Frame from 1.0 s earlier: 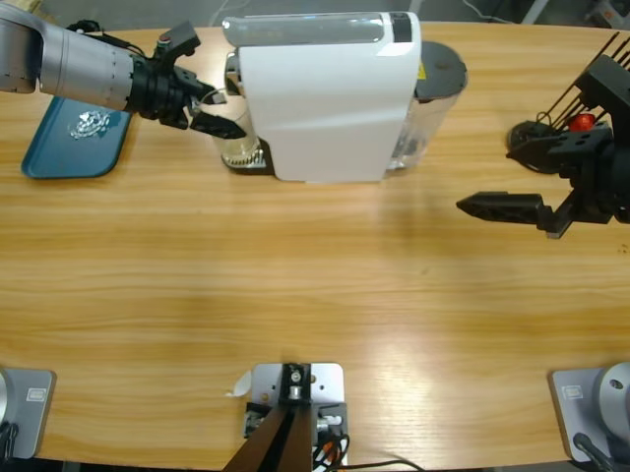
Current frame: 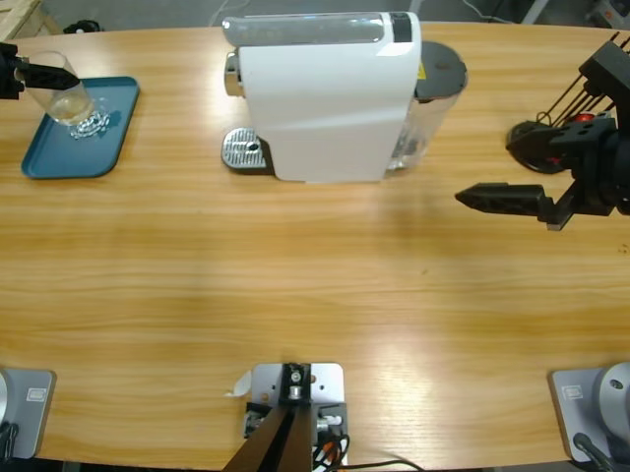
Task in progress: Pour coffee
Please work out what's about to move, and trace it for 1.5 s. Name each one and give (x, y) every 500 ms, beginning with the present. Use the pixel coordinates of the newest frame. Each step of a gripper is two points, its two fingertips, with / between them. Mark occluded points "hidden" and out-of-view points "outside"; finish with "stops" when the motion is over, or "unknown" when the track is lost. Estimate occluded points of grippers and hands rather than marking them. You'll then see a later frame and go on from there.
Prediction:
clear glass cup: (57, 88) (69, 101) stops
left gripper: (80, 81)/(69, 73) (87, 93)/(77, 85) (88, 107)/(78, 98) (63, 140)/(49, 133)
right gripper: (455, 196)/(505, 147) (451, 200)/(501, 152) (453, 205)/(503, 157) (483, 206)/(535, 153)

